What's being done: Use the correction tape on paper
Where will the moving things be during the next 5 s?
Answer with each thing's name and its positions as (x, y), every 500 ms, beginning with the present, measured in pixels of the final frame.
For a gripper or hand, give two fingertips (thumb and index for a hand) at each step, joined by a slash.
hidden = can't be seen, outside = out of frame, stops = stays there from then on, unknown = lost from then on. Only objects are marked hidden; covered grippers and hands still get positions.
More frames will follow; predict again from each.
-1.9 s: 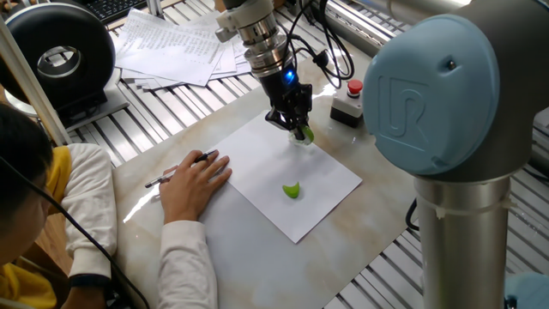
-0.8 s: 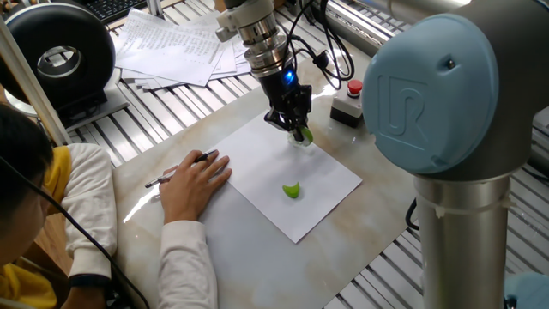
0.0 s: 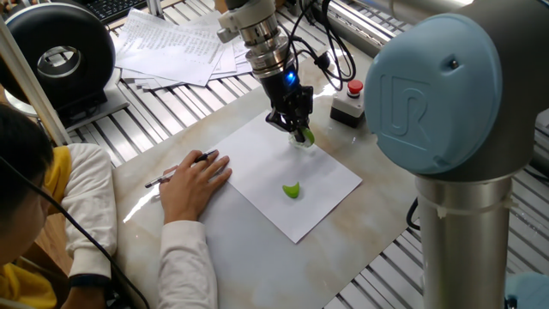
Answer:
black and white pen: (181, 169) (181, 169) (181, 169) (183, 162) (204, 123) (256, 83) (256, 84) (257, 85) (258, 85) stops
human hand: (165, 176)/(198, 152) (165, 176)/(198, 152) (165, 176)/(198, 152) (167, 168)/(199, 144) (190, 125)/(214, 105) (245, 87)/(267, 67) (245, 86)/(267, 66) (246, 86)/(268, 66) (248, 87)/(270, 67) stops

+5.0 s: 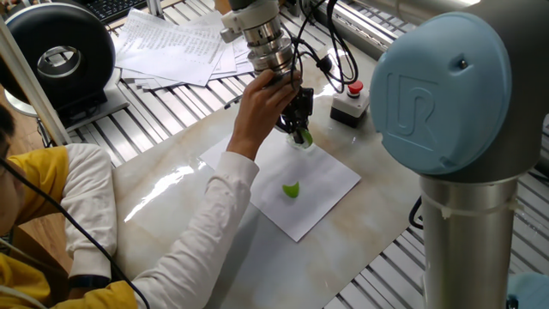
black and white pen: (259, 89) (261, 92) (260, 95) (262, 97) (261, 94) (256, 87) (252, 81) (247, 75) (243, 57) (238, 52) (239, 52)
human hand: (249, 91)/(271, 71) (250, 94)/(274, 73) (249, 96)/(271, 76) (251, 98)/(273, 78) (250, 95)/(272, 75) (245, 87)/(268, 69) (241, 78)/(264, 63) (237, 69)/(260, 57) (234, 52)/(254, 45) (231, 53)/(250, 38) (232, 54)/(251, 39)
gripper: (302, 139)/(302, 138) (303, 139)/(304, 139) (303, 141)/(304, 141) (306, 143)/(306, 143) (306, 141)/(307, 141) (300, 132)/(301, 132) (294, 130)/(295, 130) (296, 130)/(296, 130) (301, 130)/(301, 130) (301, 134)/(301, 133) (303, 135)/(303, 135)

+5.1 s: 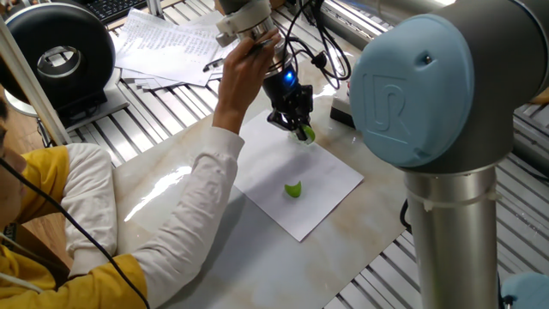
green and clear correction tape: (304, 134) (303, 133) (303, 132) (295, 126) (276, 116) (270, 114) (265, 111) (254, 106) (241, 102) (236, 101) (235, 101)
black and white pen: (239, 52) (240, 52) (241, 52) (216, 60) (157, 110) (139, 213) (151, 209) (158, 192) (179, 127) (190, 110) (190, 110)
human hand: (232, 54)/(251, 39) (233, 54)/(252, 39) (234, 53)/(253, 39) (207, 57)/(227, 42) (146, 97)/(166, 85) (132, 195)/(145, 190) (142, 193)/(154, 184) (150, 179)/(162, 168) (174, 124)/(185, 105) (182, 112)/(195, 92) (182, 112)/(195, 92)
gripper: (304, 136)/(304, 136) (306, 137)/(306, 136) (306, 137)/(307, 136) (290, 127)/(290, 127) (273, 118)/(274, 118) (267, 115)/(267, 114) (260, 112)/(261, 110) (249, 108)/(251, 106) (236, 102)/(237, 100) (231, 102)/(234, 98) (229, 104)/(234, 98)

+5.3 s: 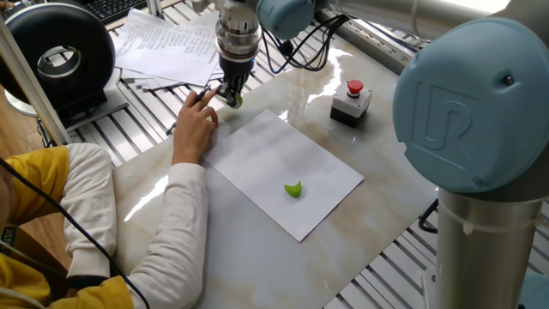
green and clear correction tape: (234, 101) (233, 103) (232, 104) (235, 104) (249, 104) (273, 113) (291, 123) (299, 131) stops
black and white pen: (190, 110) (190, 112) (190, 113) (182, 129) (155, 189) (177, 185) (186, 184) stops
human hand: (182, 112)/(195, 92) (182, 114)/(197, 95) (182, 116)/(198, 97) (173, 129)/(189, 111) (141, 180)/(160, 169) (165, 180)/(190, 166) (175, 180)/(203, 165) stops
gripper: (228, 104)/(233, 98) (226, 107)/(233, 99) (228, 105)/(230, 102) (230, 104)/(230, 103) (245, 102)/(245, 102) (273, 112)/(273, 112) (291, 125)/(291, 124) (298, 132)/(299, 132) stops

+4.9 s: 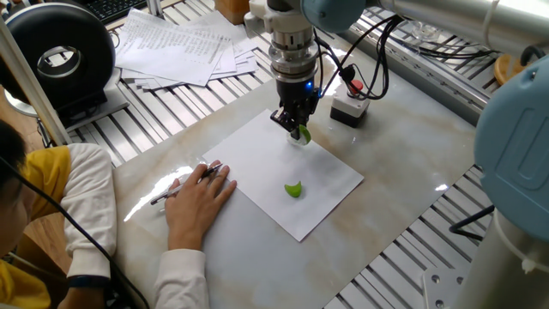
green and clear correction tape: (299, 135) (299, 135) (298, 136) (299, 136) (299, 136) (300, 136) (301, 136) (302, 137) (304, 138) (311, 141) (318, 144)
gripper: (297, 135)/(297, 135) (296, 134)/(296, 134) (296, 136)/(296, 136) (298, 137)/(299, 137) (301, 138)/(301, 138) (303, 139)/(304, 139) (305, 141)/(306, 140) (308, 142)/(308, 142) (310, 142)/(310, 142) (312, 143)/(313, 143) (315, 144)/(316, 144)

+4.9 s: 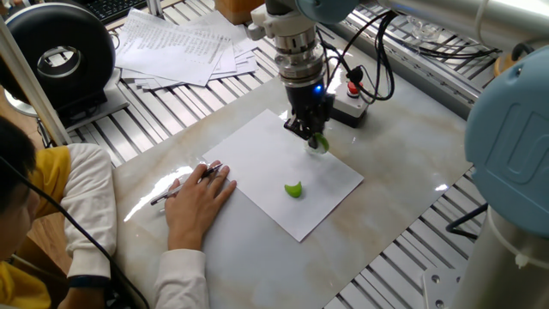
green and clear correction tape: (317, 144) (318, 138) (310, 127) (301, 126) (298, 128) (300, 131) stops
gripper: (314, 144)/(315, 143) (317, 139)/(318, 139) (308, 128)/(308, 128) (297, 126)/(297, 125) (297, 129)/(297, 129) (298, 131)/(298, 131) (298, 133)/(299, 132) (300, 135)/(301, 134) (304, 136)/(304, 135) (306, 137)/(306, 137) (308, 138)/(308, 138)

